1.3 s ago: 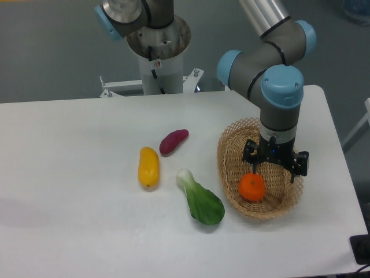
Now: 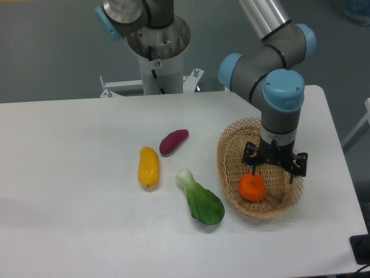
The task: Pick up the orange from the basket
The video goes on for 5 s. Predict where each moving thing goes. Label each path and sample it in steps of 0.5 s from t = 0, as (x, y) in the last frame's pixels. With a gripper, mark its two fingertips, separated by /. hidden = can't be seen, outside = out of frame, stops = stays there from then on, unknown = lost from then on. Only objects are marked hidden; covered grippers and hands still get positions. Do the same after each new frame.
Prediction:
orange: (252, 187) (252, 187) (252, 187) (252, 187) (252, 187) (253, 188) (255, 189) (267, 189) (280, 189) (287, 183) (293, 176)
gripper: (290, 181)/(256, 173) (285, 184)/(252, 176) (274, 183)/(242, 176) (272, 186)/(241, 179) (272, 187)/(241, 181) (270, 190)/(241, 184) (268, 190)/(245, 186) (275, 190)/(252, 187) (298, 191)/(270, 189) (301, 180)/(271, 179) (308, 174)/(277, 174)

